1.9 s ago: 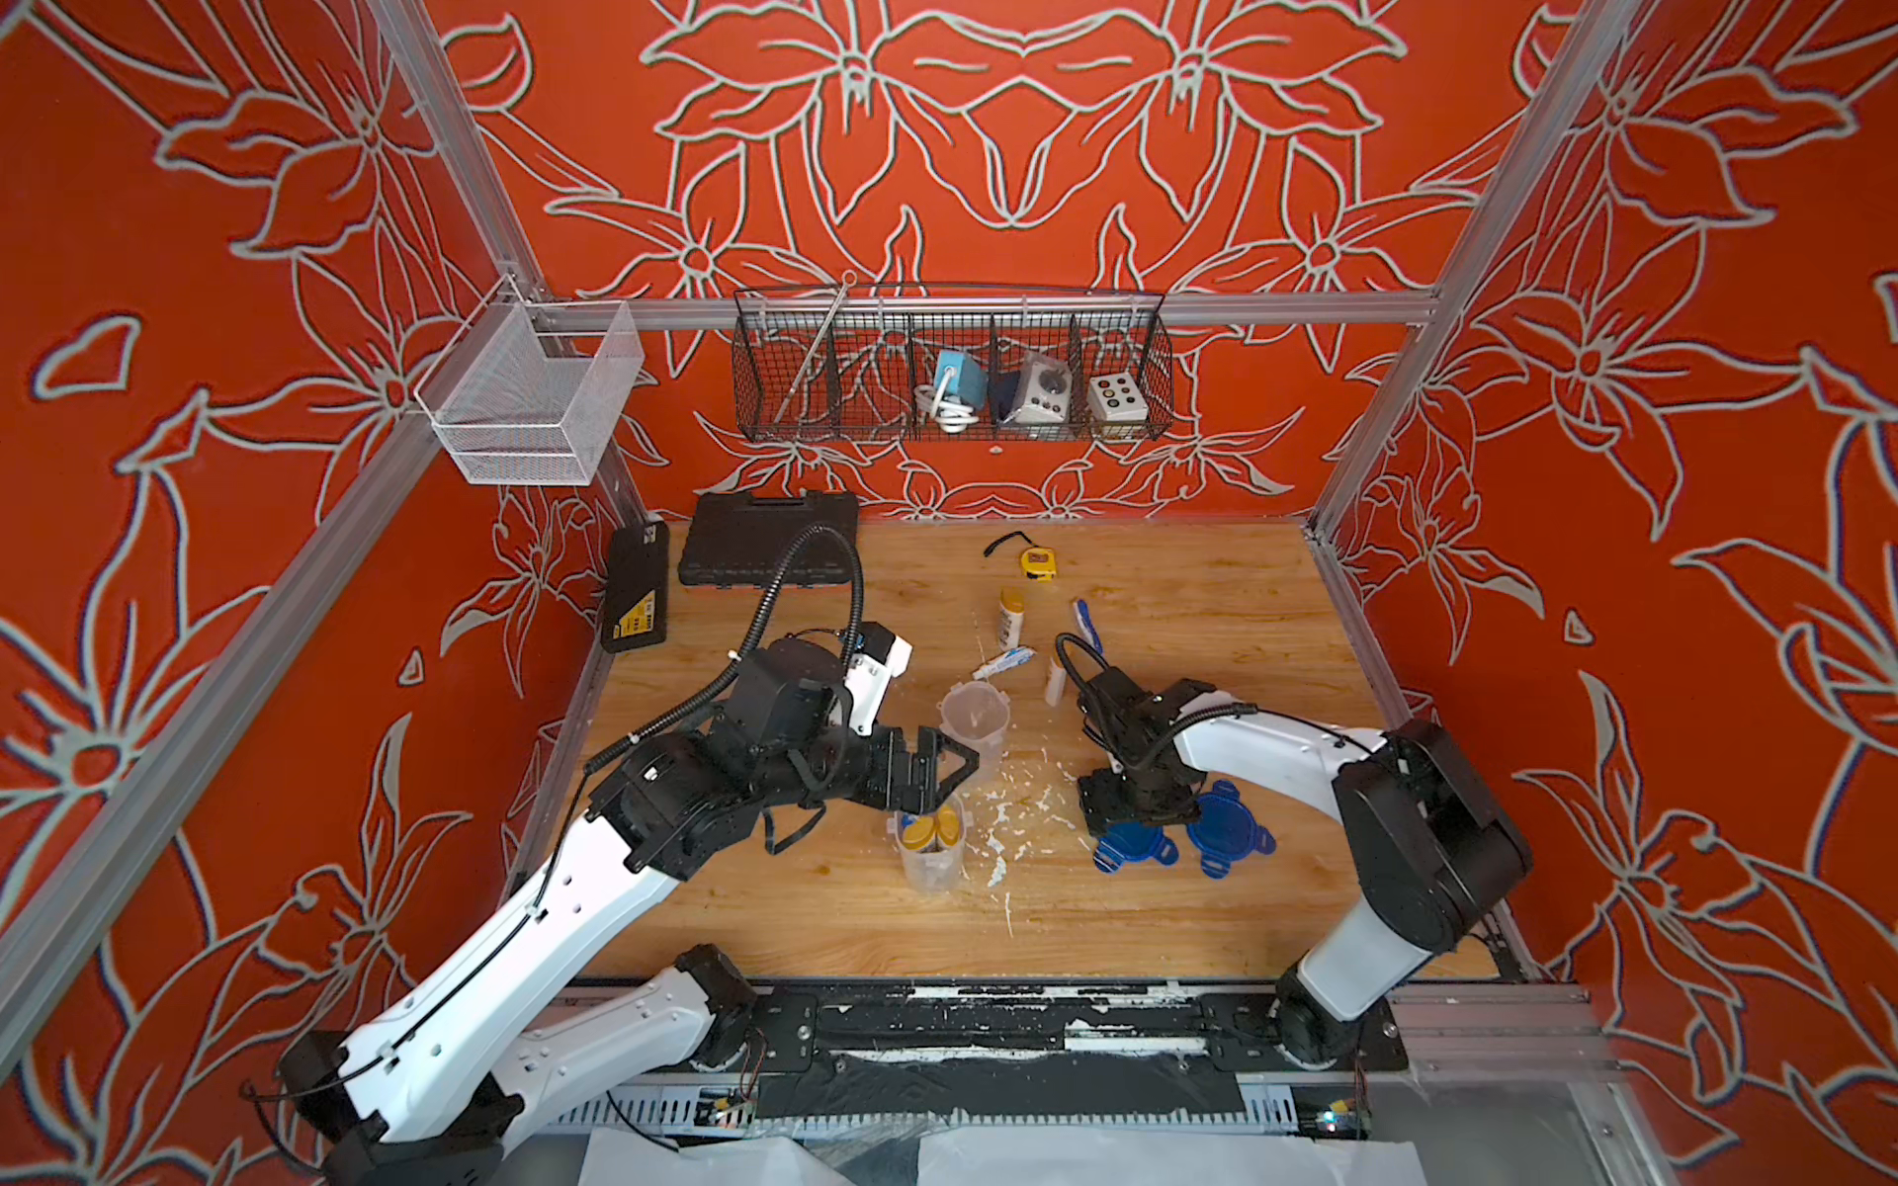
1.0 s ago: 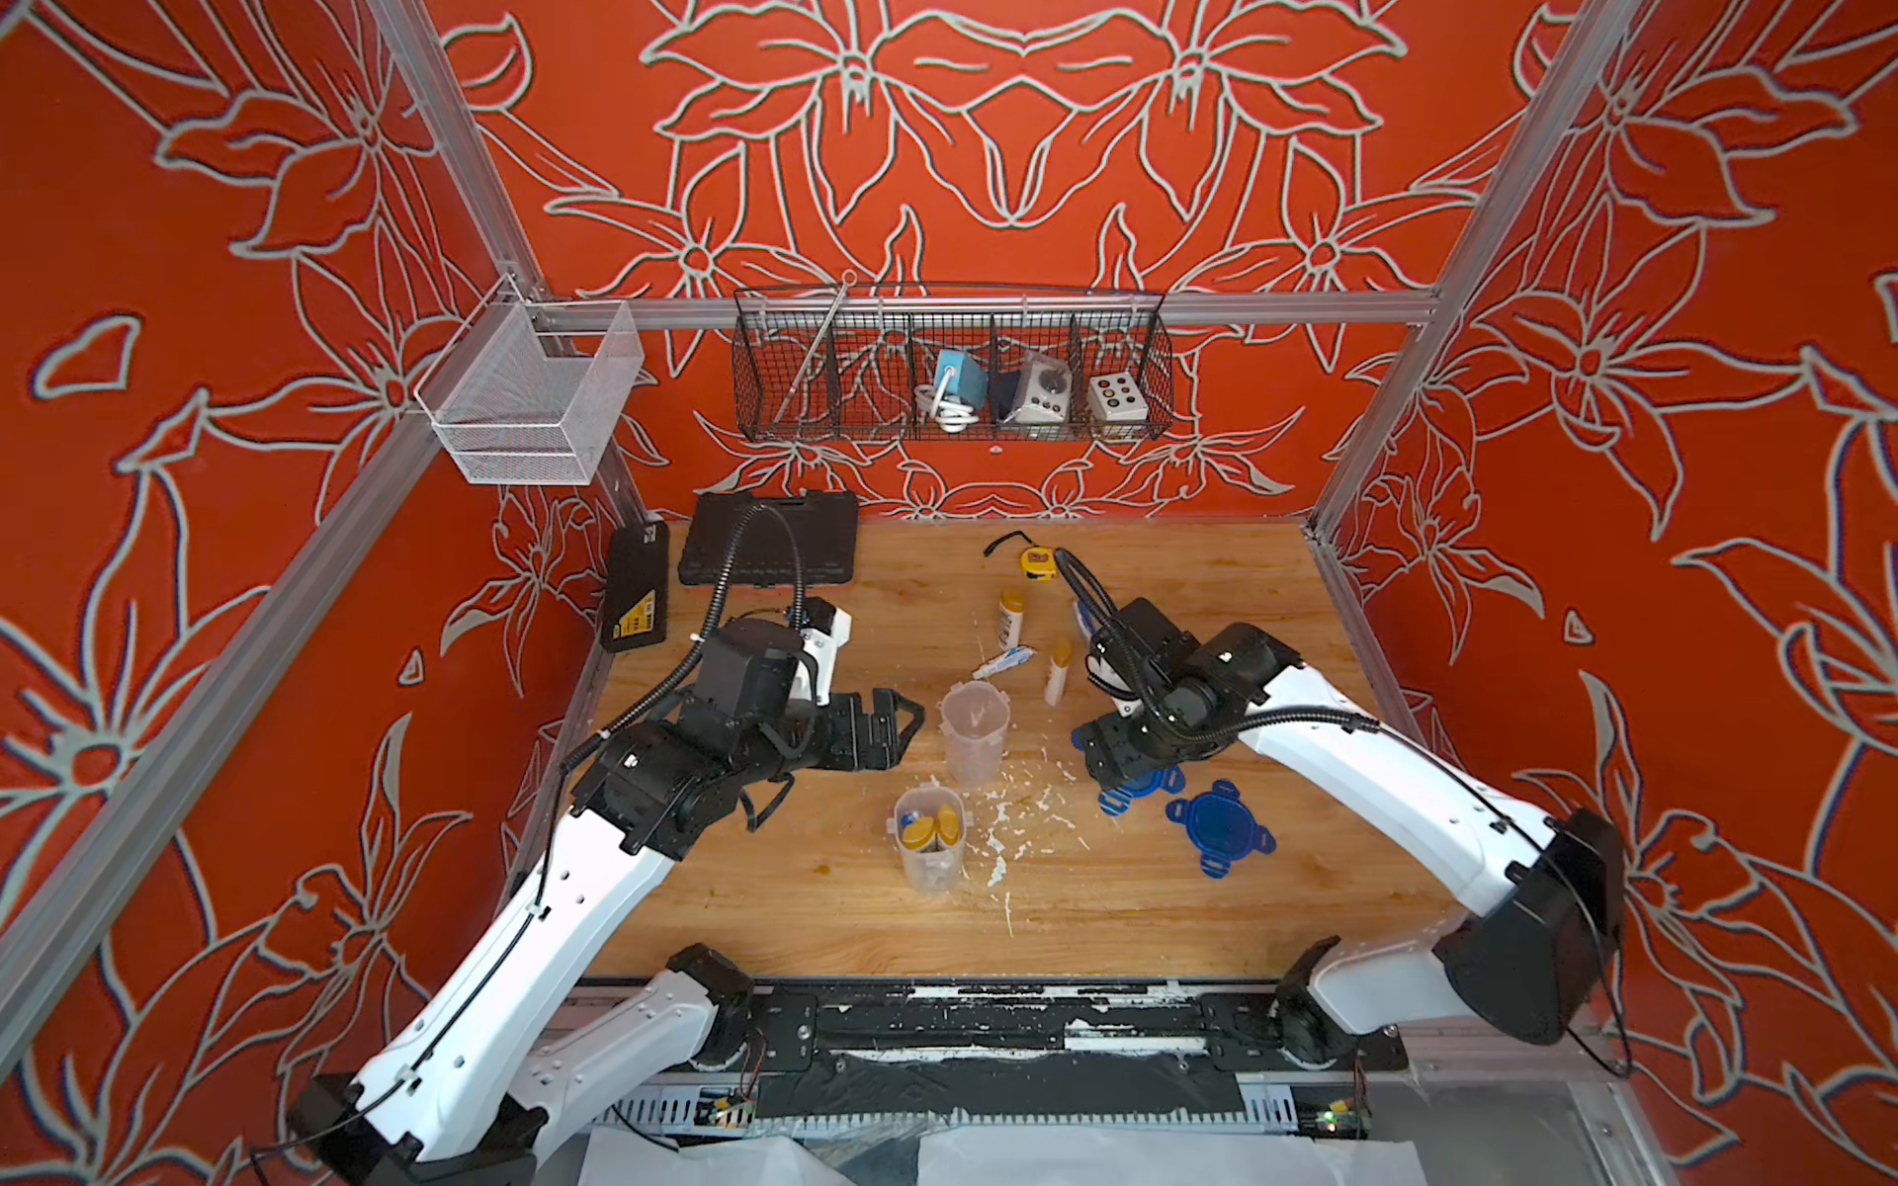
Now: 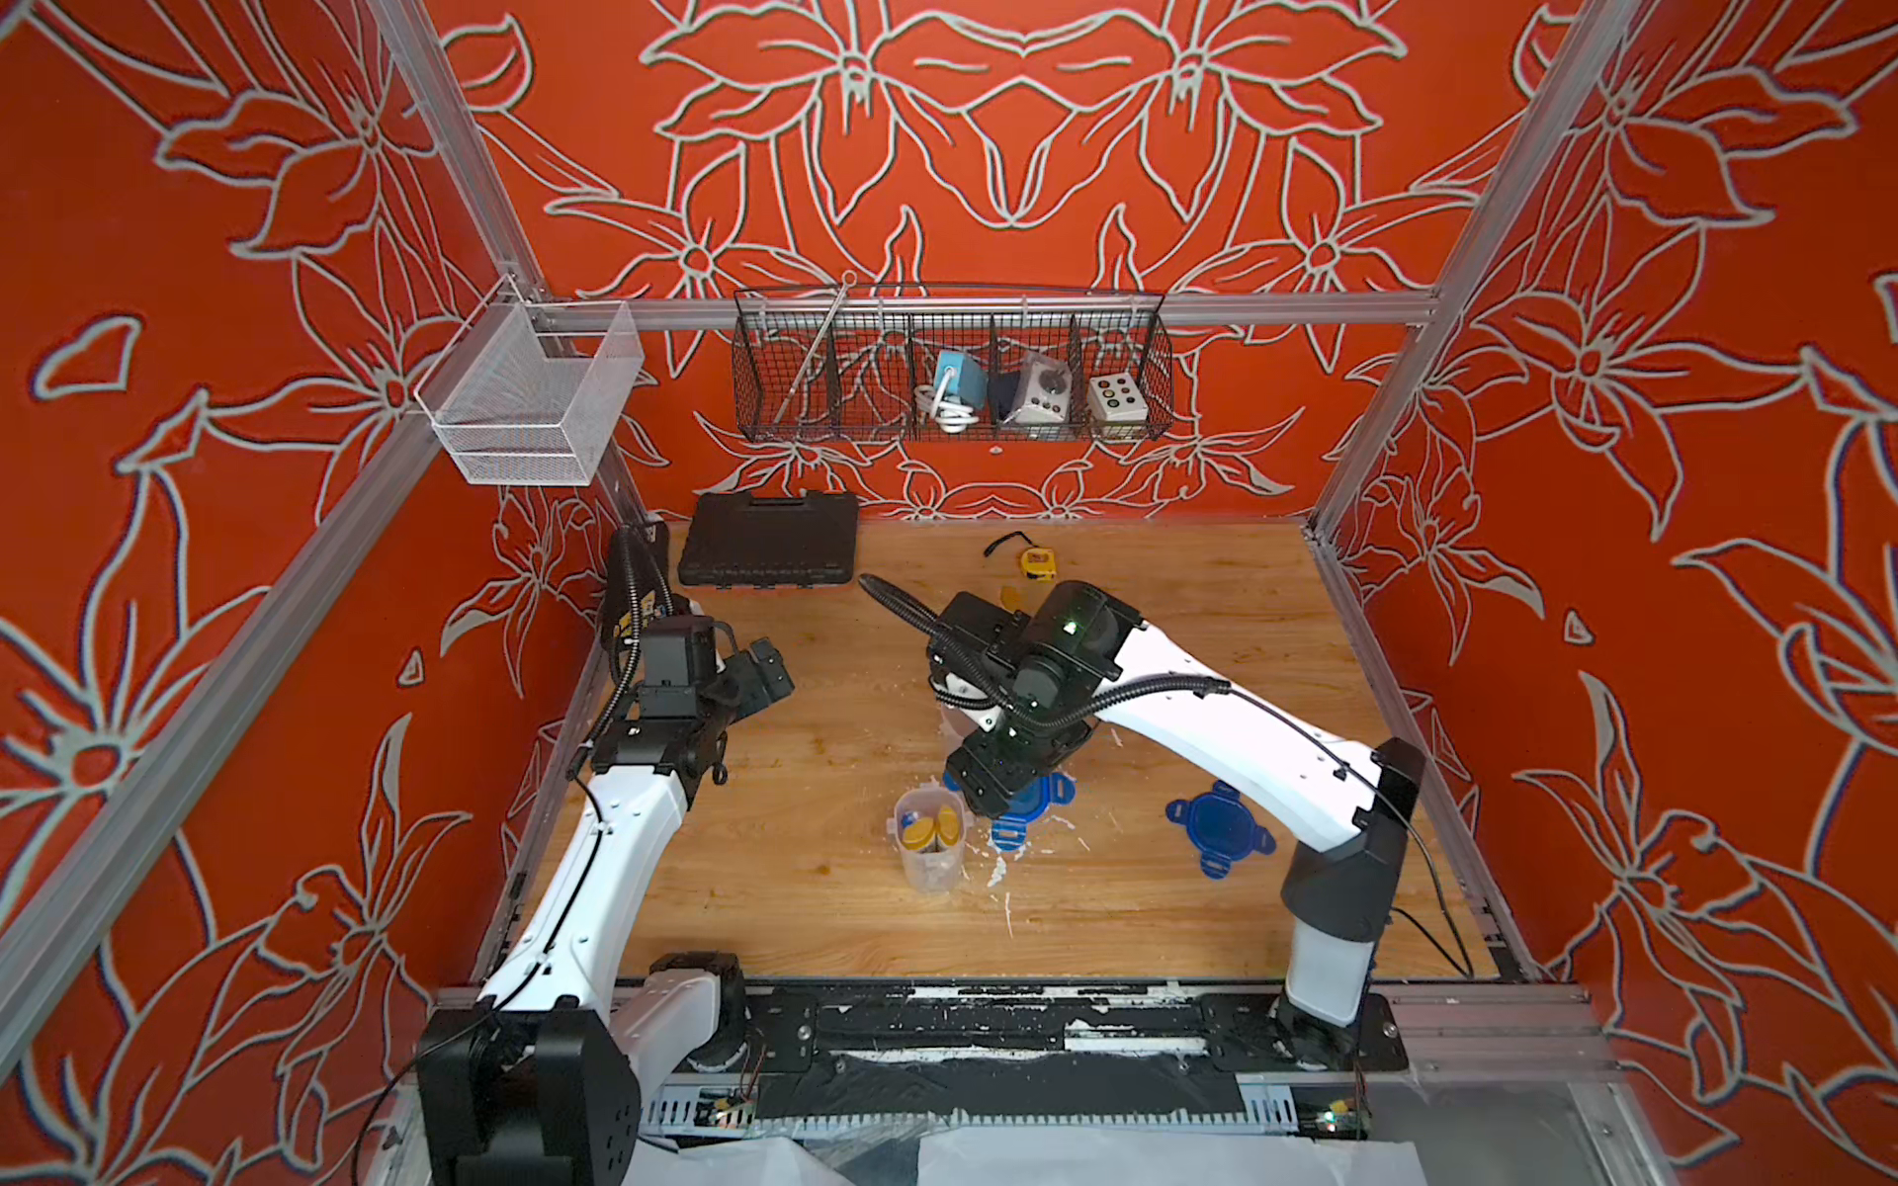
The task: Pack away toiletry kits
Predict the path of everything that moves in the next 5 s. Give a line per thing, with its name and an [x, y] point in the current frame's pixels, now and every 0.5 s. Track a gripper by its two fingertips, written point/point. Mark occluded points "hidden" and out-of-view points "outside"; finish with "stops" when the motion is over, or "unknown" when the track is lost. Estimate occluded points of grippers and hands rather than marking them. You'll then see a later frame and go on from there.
blue snap lid: [1017, 795] [973, 812] [949, 818] stops
robot's left gripper: [710, 689]/[779, 657] [731, 691]/[795, 658] [752, 703]/[810, 669] [759, 707]/[815, 673] [763, 715]/[818, 682] [764, 720]/[819, 687] stops
robot's right gripper: [976, 809]/[1034, 760] [936, 829]/[994, 779] [910, 833]/[969, 784] [907, 840]/[967, 792] [907, 841]/[967, 793] [908, 845]/[966, 794] [906, 839]/[963, 786] [904, 845]/[960, 791] [903, 847]/[960, 790] stops

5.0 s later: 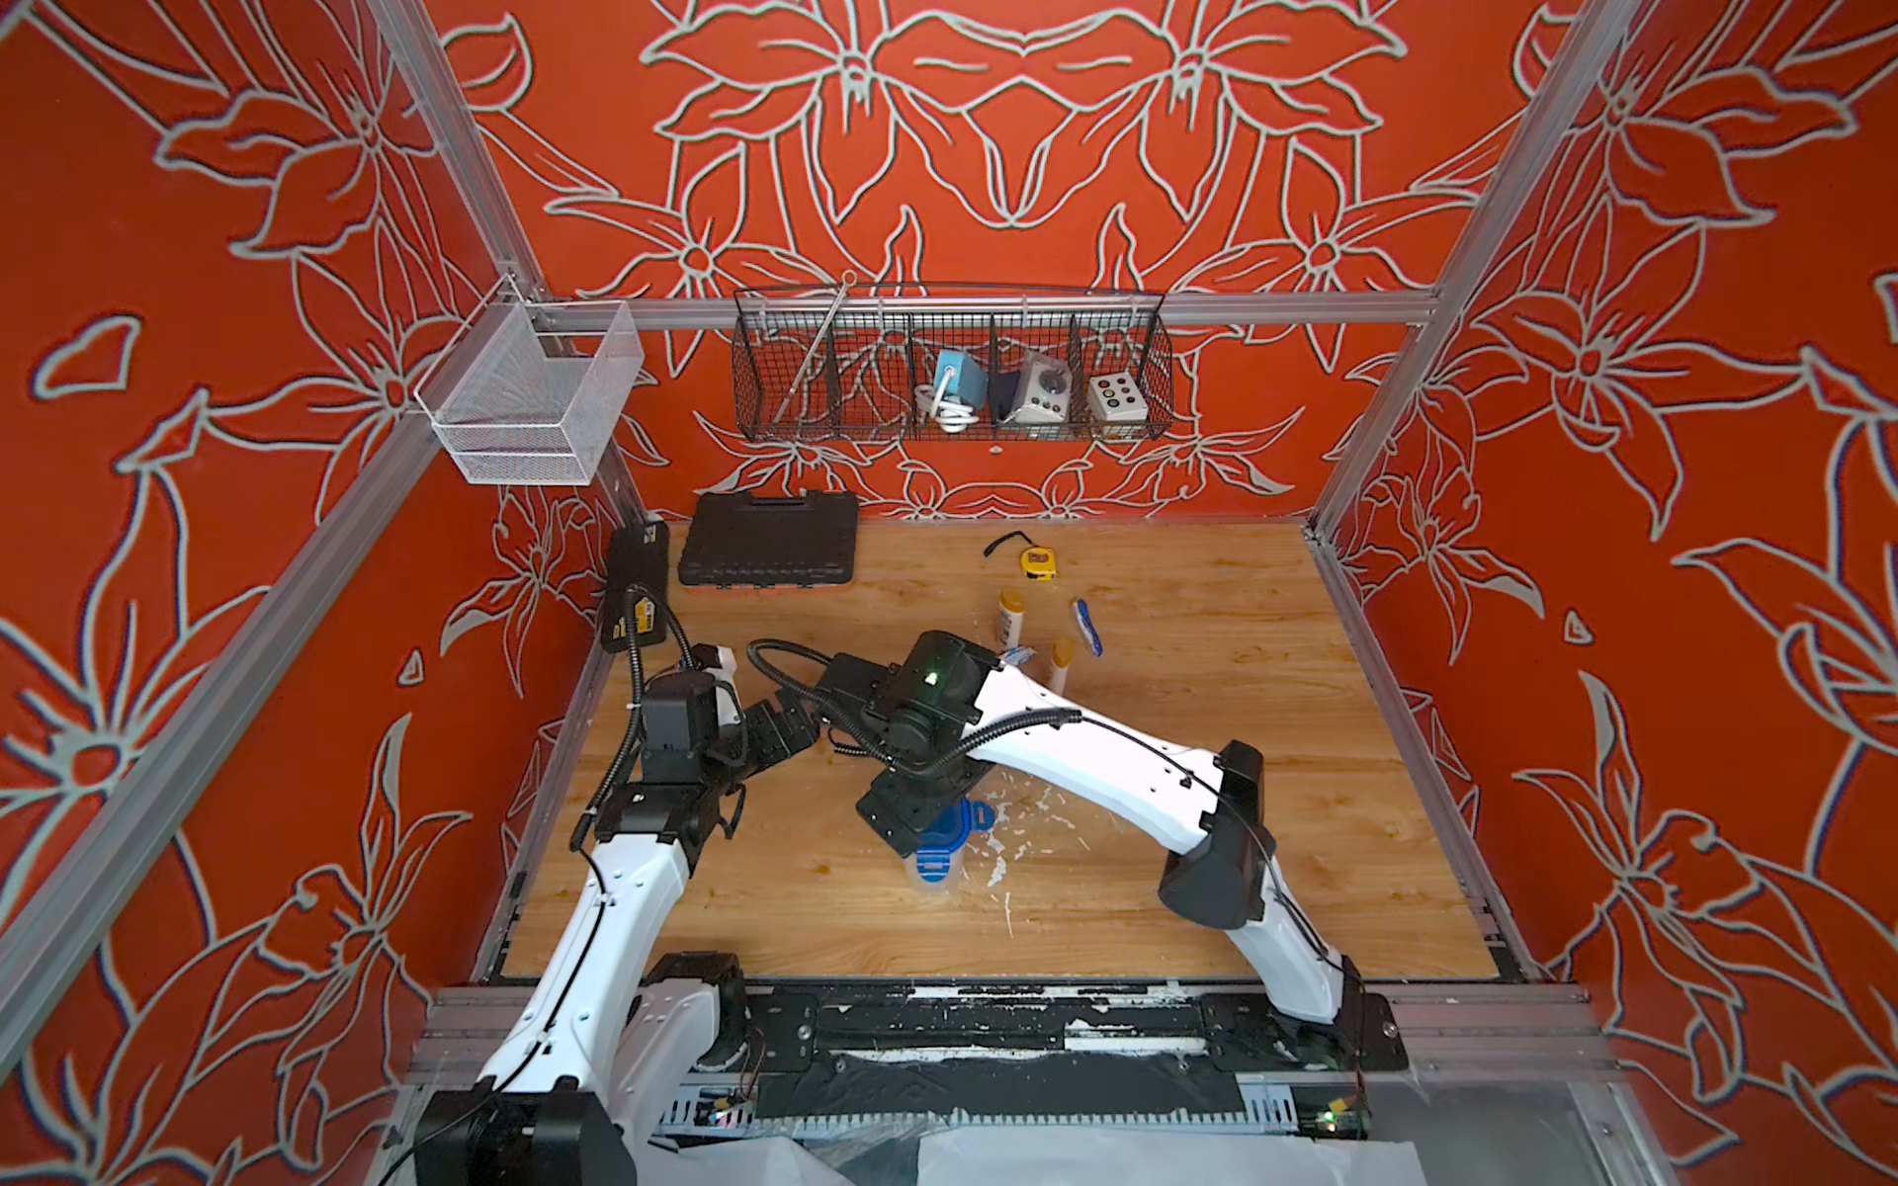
robot's left gripper: [760, 730]/[818, 700] [762, 714]/[821, 683] [803, 762]/[856, 744] [840, 825]/[895, 816] [854, 823]/[907, 823] [870, 820]/[920, 822] [871, 830]/[917, 834] [873, 824]/[917, 829] [862, 815]/[925, 823] [847, 811]/[908, 820] [868, 818]/[918, 825]
robot's right gripper: [901, 839]/[962, 777] [942, 818]/[1007, 759] [1001, 808]/[1039, 785] [958, 822]/[991, 803] [958, 822]/[990, 802] [957, 826]/[990, 806] [957, 828]/[989, 808] [955, 830]/[992, 807] [974, 797]/[1020, 765] [977, 812]/[1011, 791] [966, 817]/[997, 801]

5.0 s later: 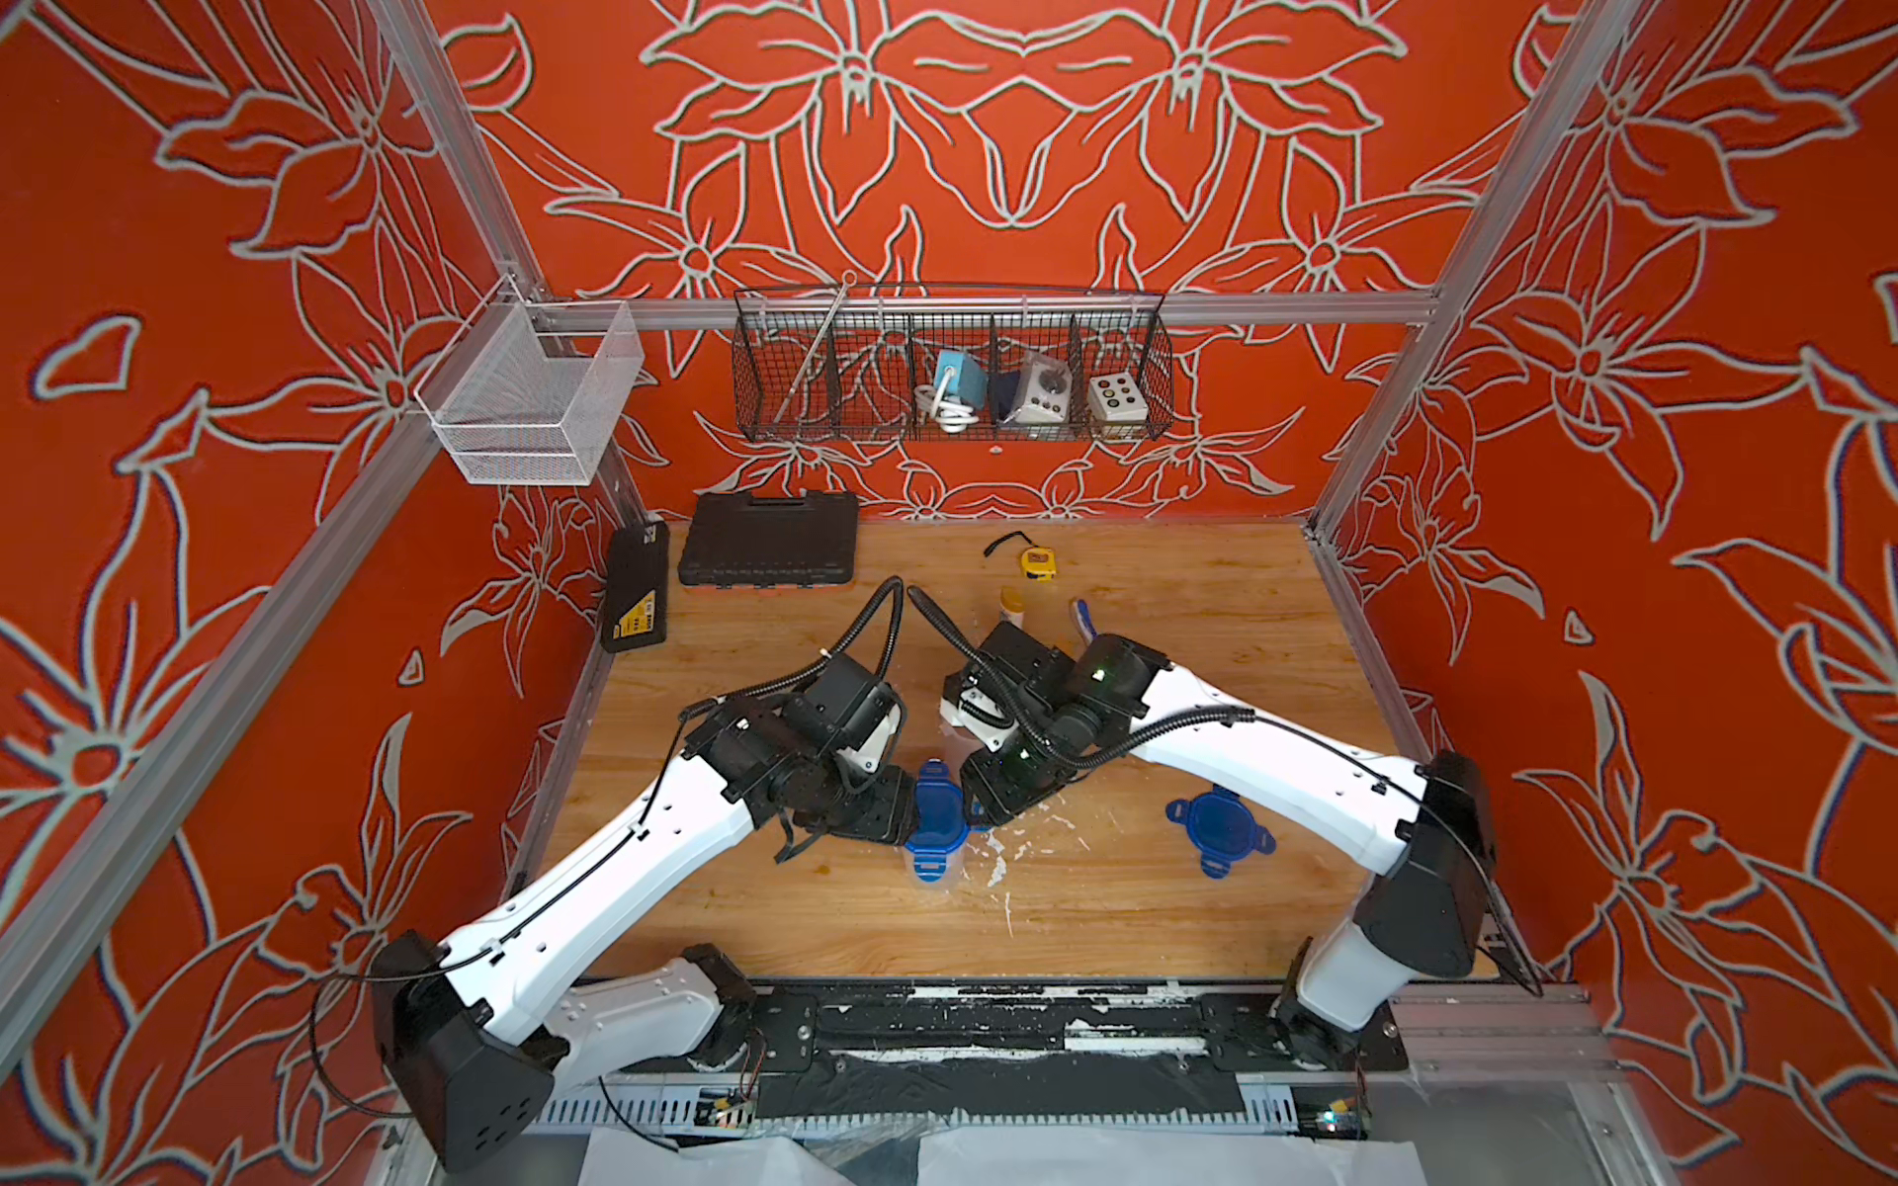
robot's left gripper: [868, 818]/[918, 825] [874, 826]/[921, 832] [873, 833]/[918, 839] [875, 834]/[916, 839] [881, 833]/[921, 838] [885, 834]/[922, 839] [892, 841]/[929, 844] [893, 845]/[930, 845] [893, 854]/[929, 852] [901, 863]/[942, 857] [877, 859]/[945, 851]
robot's right gripper: [966, 817]/[997, 801] [957, 823]/[983, 810] [962, 817]/[1006, 791] [979, 803]/[1014, 781] [968, 827]/[994, 811] [957, 831]/[978, 819] [953, 833]/[973, 822] [944, 835]/[967, 824] [935, 834]/[958, 824] [930, 829]/[954, 818] [912, 806]/[949, 784]

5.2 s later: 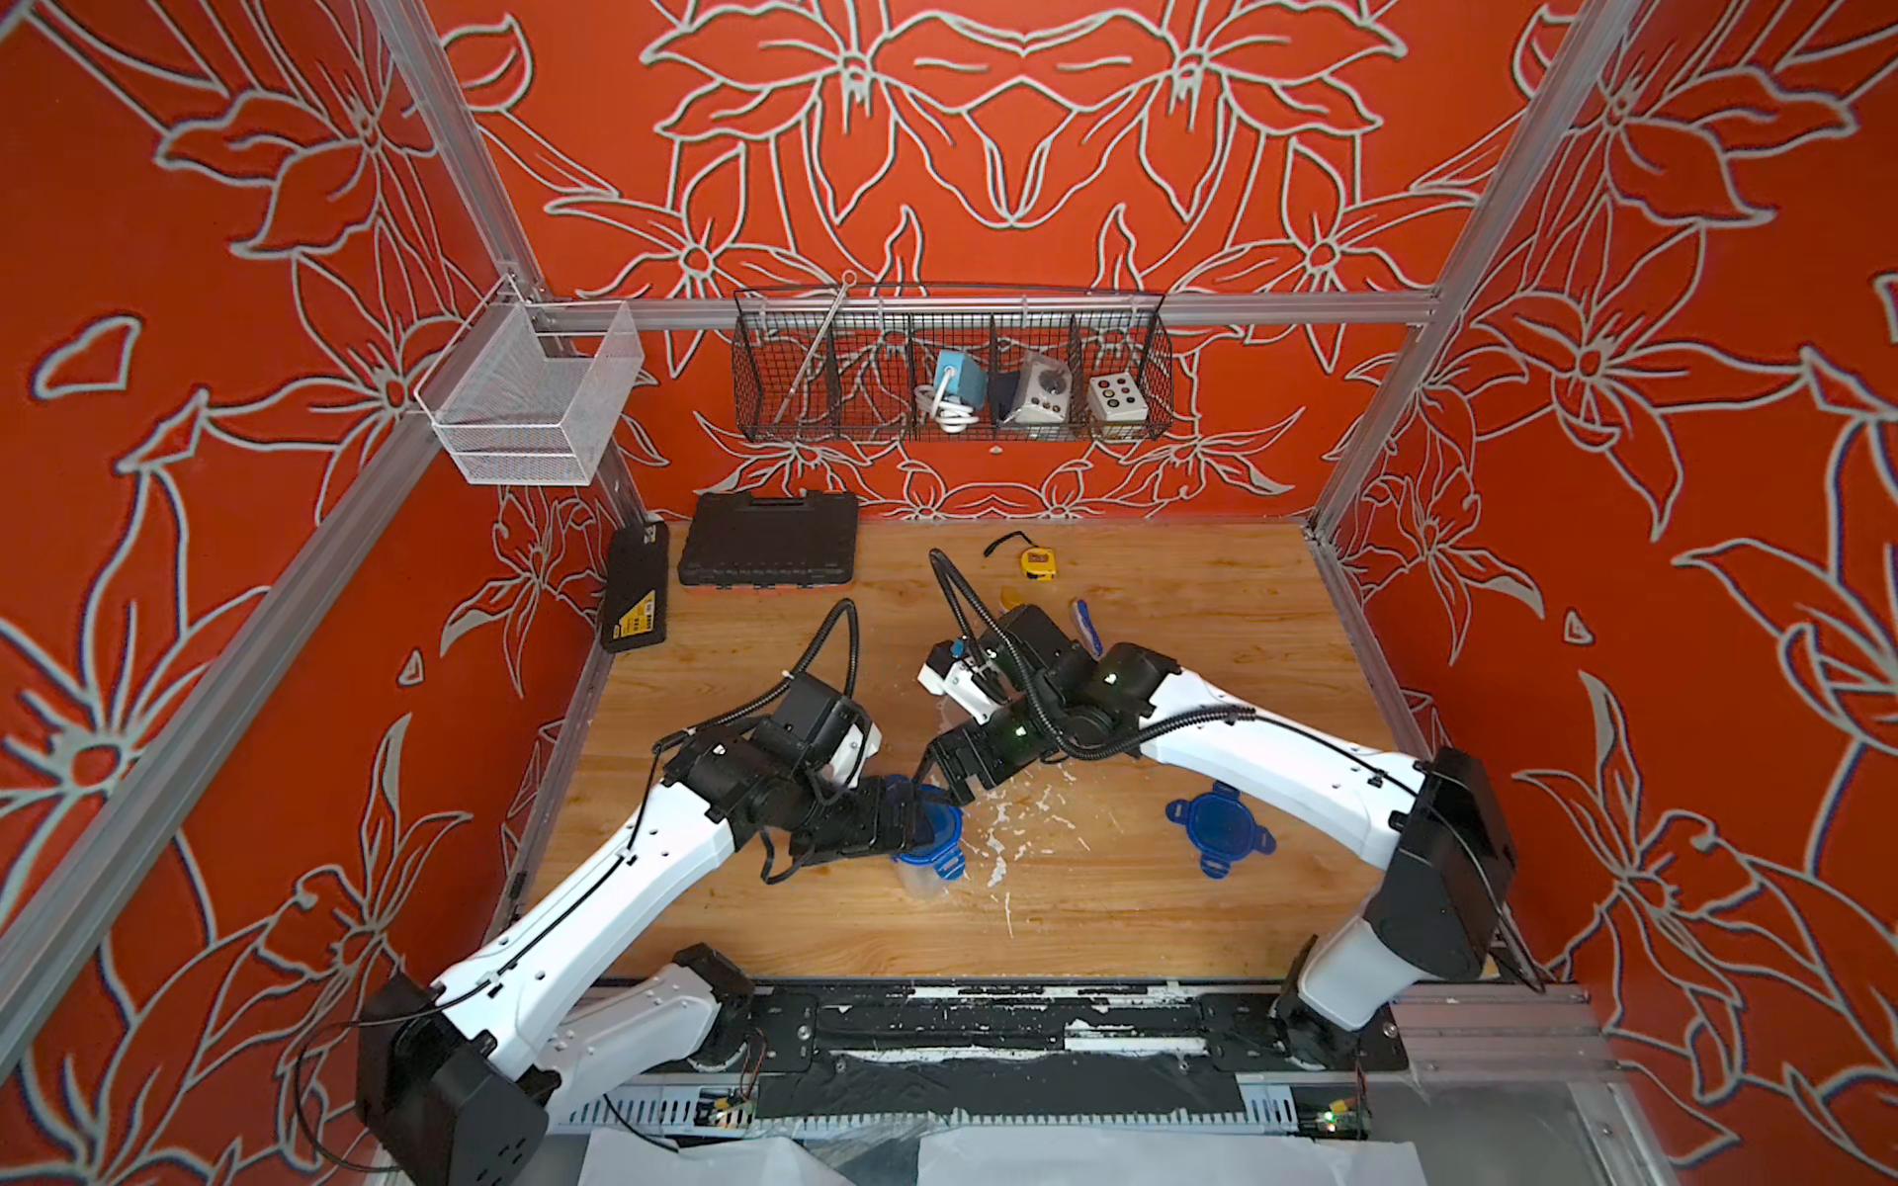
robot's left gripper: [859, 848]/[931, 836] [872, 760]/[929, 746] [856, 759]/[910, 749] [851, 773]/[903, 764] [841, 794]/[892, 783] [832, 779]/[888, 766] [876, 775]/[922, 768] [888, 798]/[933, 793] [894, 804]/[937, 799] stops
robot's right gripper: [912, 793]/[961, 765] [983, 840]/[1035, 790] [949, 885]/[999, 828] [967, 865]/[1019, 815] [969, 843]/[1024, 799] [974, 818]/[1027, 776] [995, 853]/[1038, 816] [972, 865]/[1012, 831] [956, 857]/[995, 827] [969, 872]/[1004, 843] [965, 870]/[999, 842]

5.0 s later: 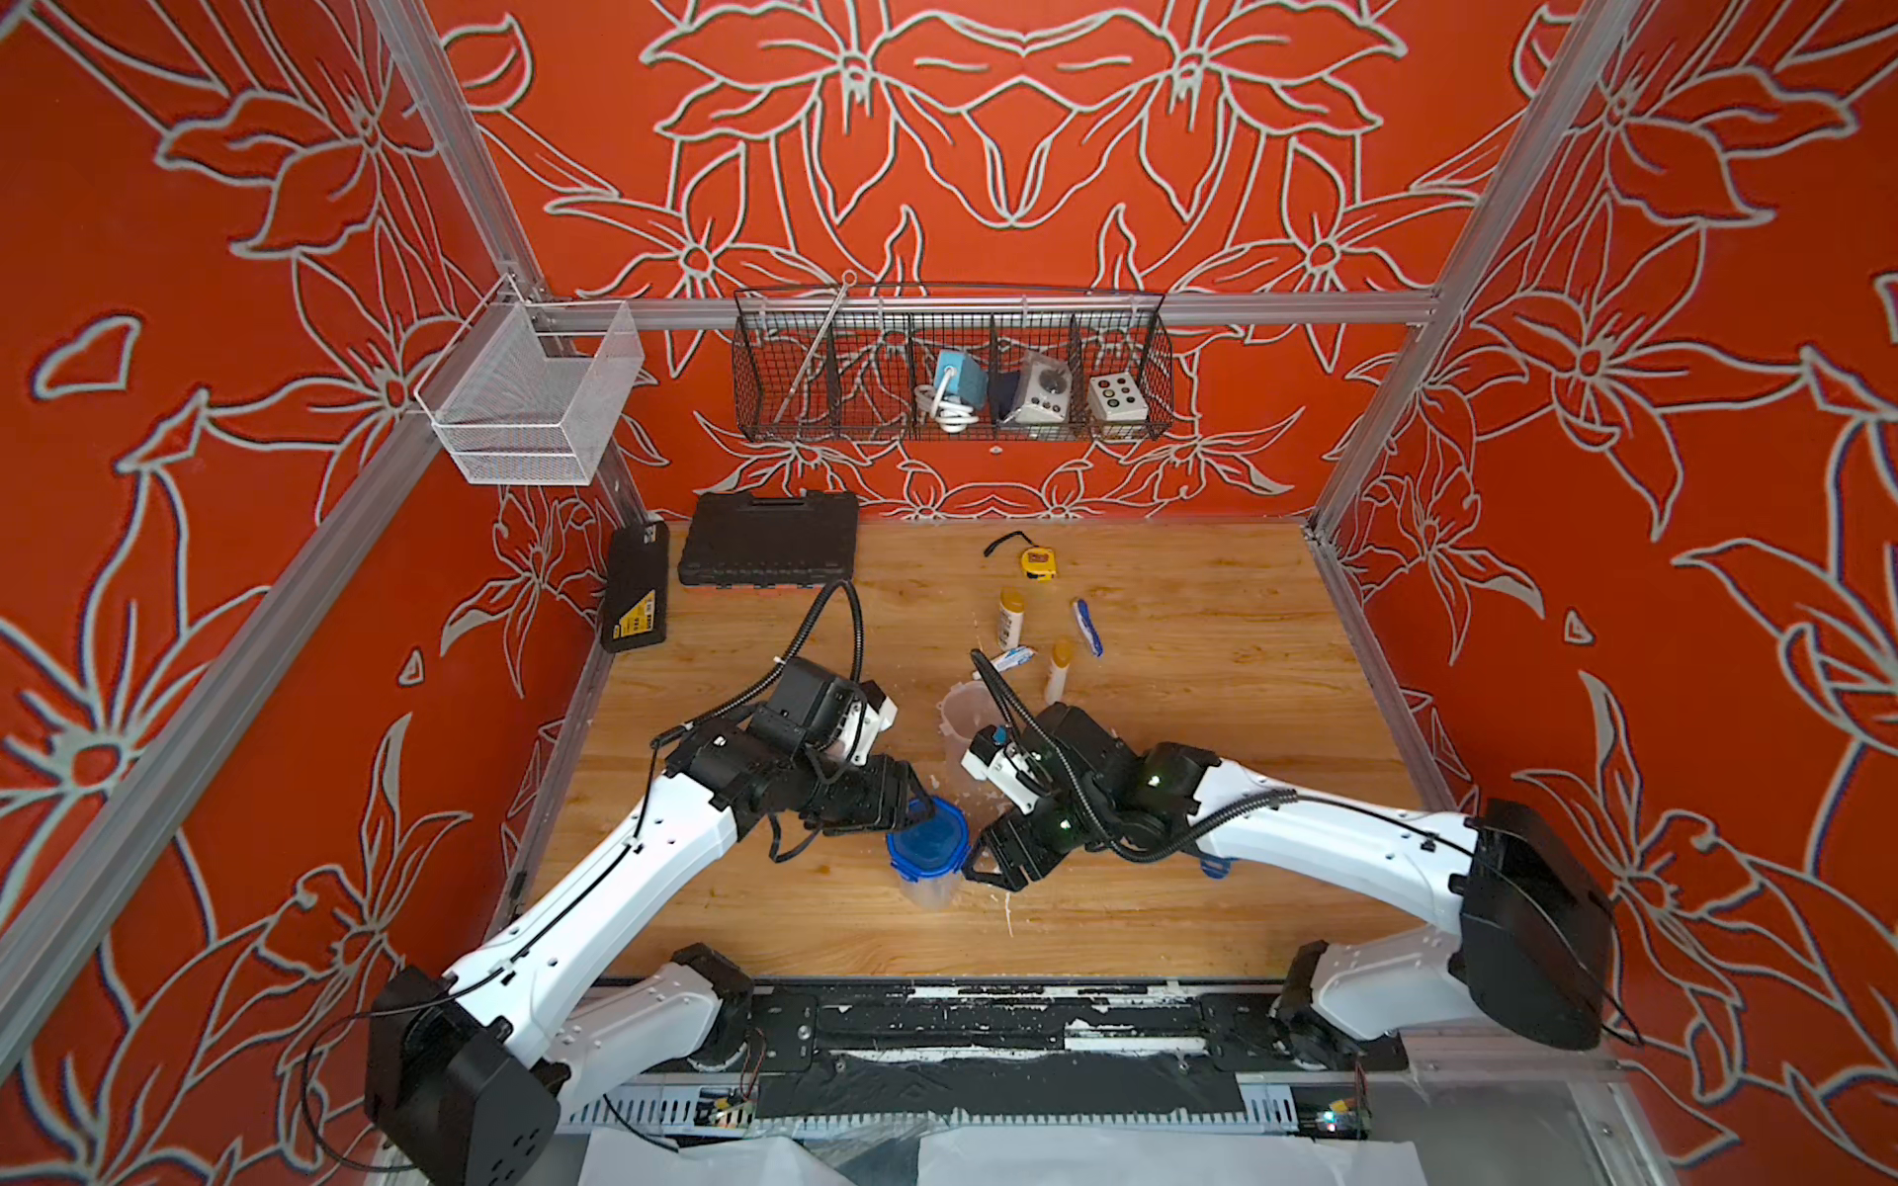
blue snap lid: [928, 836] [931, 833] [931, 827] [931, 830] [931, 833] [931, 833] [930, 834] [923, 834] [875, 809] [801, 757] [804, 749]
clear container with toiletries: [928, 854] [932, 852] [934, 848] [934, 849] [934, 851] [934, 851] [933, 851] [926, 849] [879, 824] [807, 773] [810, 766]
robot's left gripper: [892, 818]/[935, 813] [897, 843]/[938, 835] [896, 853]/[940, 843] [852, 807]/[926, 802] [859, 797]/[943, 801] [883, 819]/[970, 818] [889, 829]/[974, 829] [895, 836]/[968, 836] [846, 816]/[917, 809] [772, 763]/[837, 742] [766, 730]/[844, 707]
robot's right gripper: [965, 870]/[999, 842] [971, 860]/[1006, 835] [971, 857]/[1006, 832] [997, 867]/[1044, 827] [1051, 864]/[1103, 822] [1070, 851]/[1125, 814] [1088, 829]/[1147, 801] [1097, 816]/[1158, 792] [1098, 781]/[1161, 749] [1108, 760]/[1176, 729] [1108, 714]/[1180, 692]

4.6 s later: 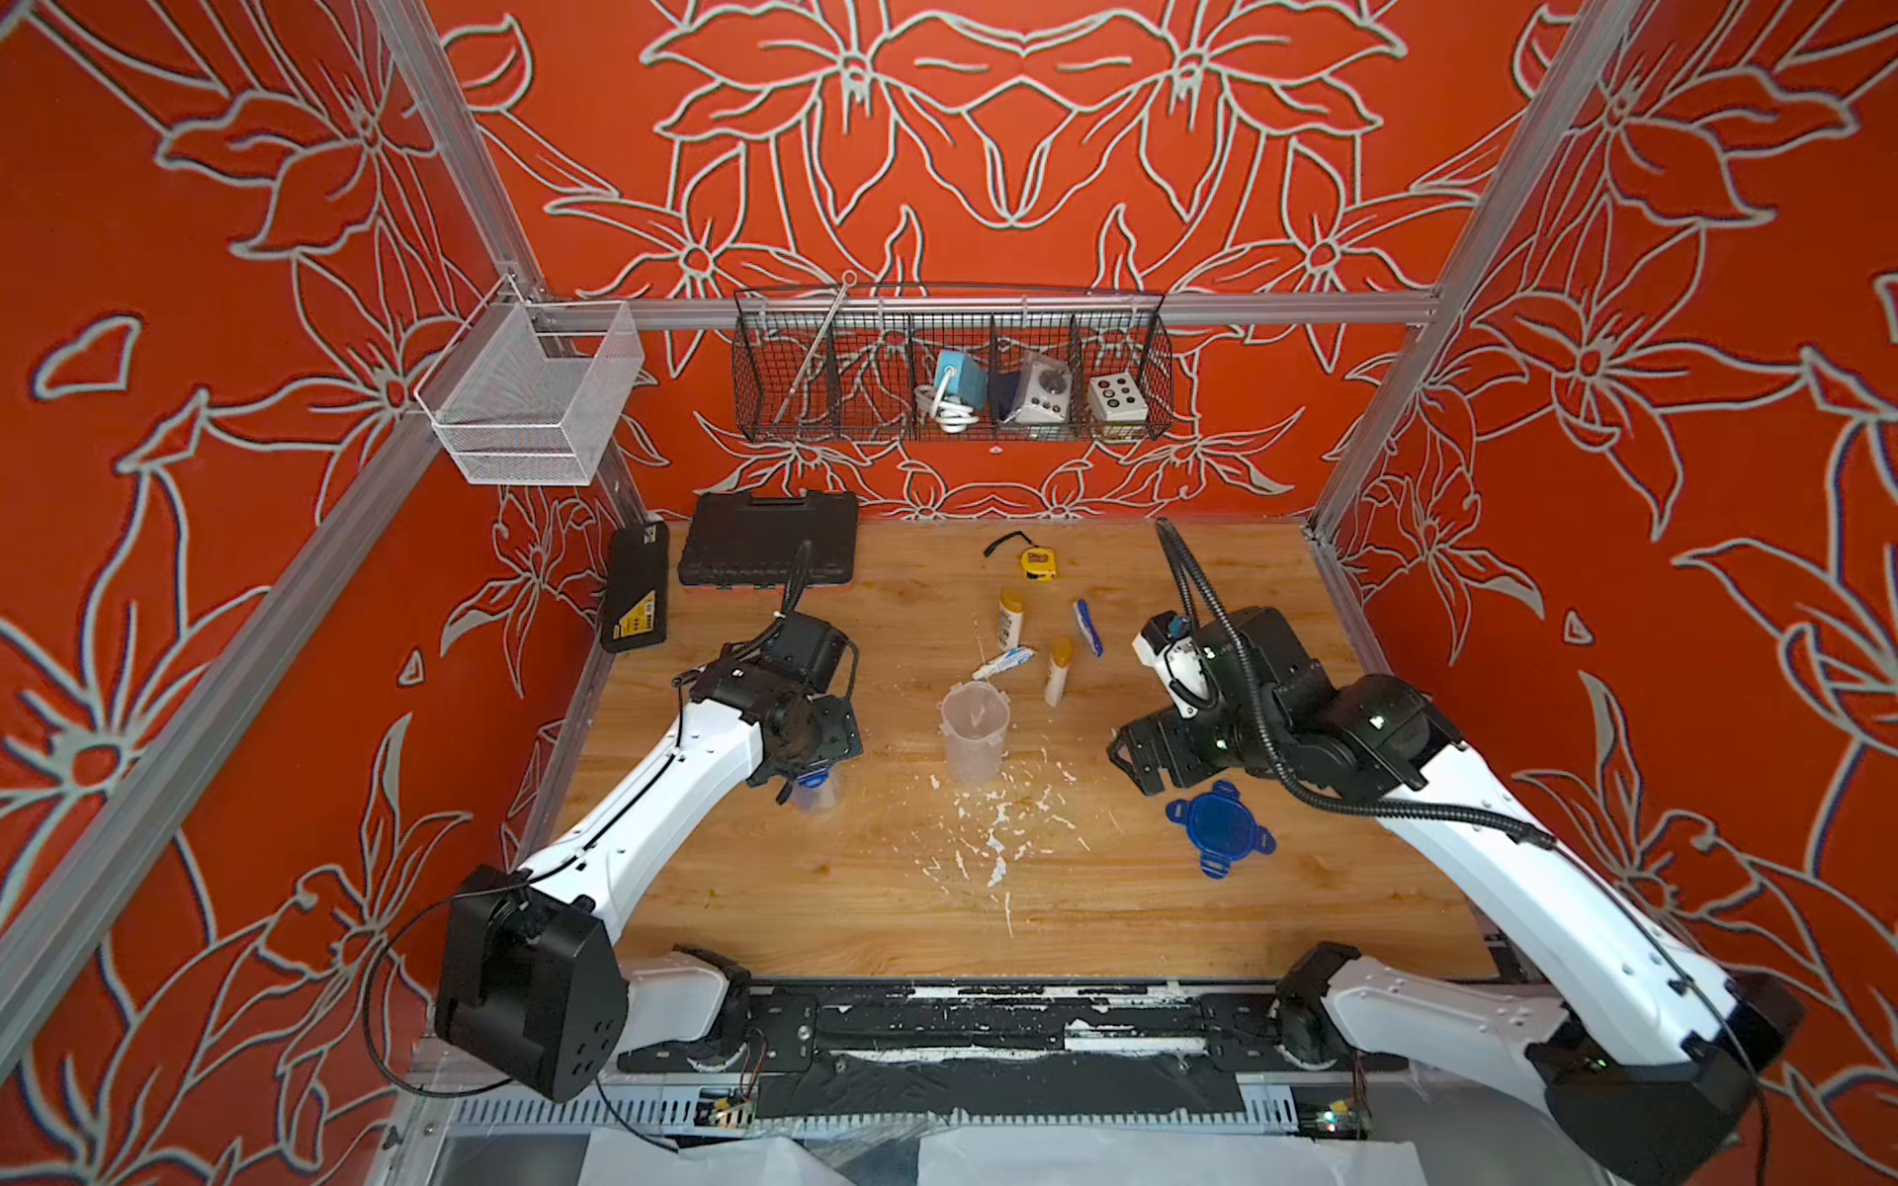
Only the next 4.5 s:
small yellow-capped bottle: [1056, 676] [1056, 676] [1056, 676] [1056, 675] [1062, 658] [1046, 652] [996, 692] [991, 710] [978, 718] [968, 728]
robot's left gripper: [776, 759]/[841, 739] [759, 722]/[838, 697] [740, 738]/[823, 711] [801, 727]/[872, 700] [815, 720]/[885, 693] [815, 737]/[884, 716] [814, 723]/[885, 702] [830, 704]/[899, 683] stops
robot's right gripper: [1112, 751]/[1181, 720] [1101, 708]/[1173, 687] [1046, 666]/[1102, 654] [1048, 663]/[1073, 658] [1055, 651]/[1071, 647] [1029, 625]/[1046, 616] [984, 666]/[999, 656] [984, 698]/[998, 688] [971, 709]/[996, 686] [981, 687]/[1009, 661]

